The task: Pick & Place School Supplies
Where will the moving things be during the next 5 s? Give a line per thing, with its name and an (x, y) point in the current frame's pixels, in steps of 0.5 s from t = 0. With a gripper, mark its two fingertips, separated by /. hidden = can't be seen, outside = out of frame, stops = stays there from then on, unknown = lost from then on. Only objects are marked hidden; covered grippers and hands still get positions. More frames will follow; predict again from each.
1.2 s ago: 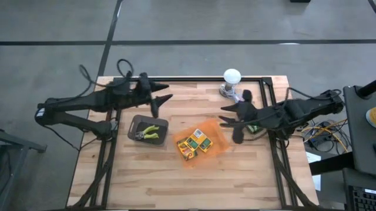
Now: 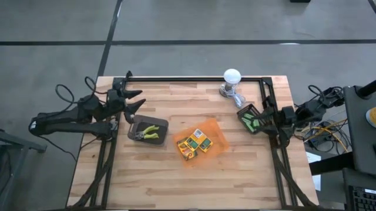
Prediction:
robot's left gripper: (145, 92)/(148, 100) (146, 97)/(149, 104) (146, 99)/(150, 106) (145, 103)/(149, 109) (145, 105)/(148, 110) (146, 107)/(150, 112) stops
robot's right gripper: (252, 128)/(250, 120) (257, 125)/(255, 118) (259, 127)/(257, 120) (264, 128)/(261, 122) (254, 133)/(252, 128) (249, 136)/(247, 130) stops

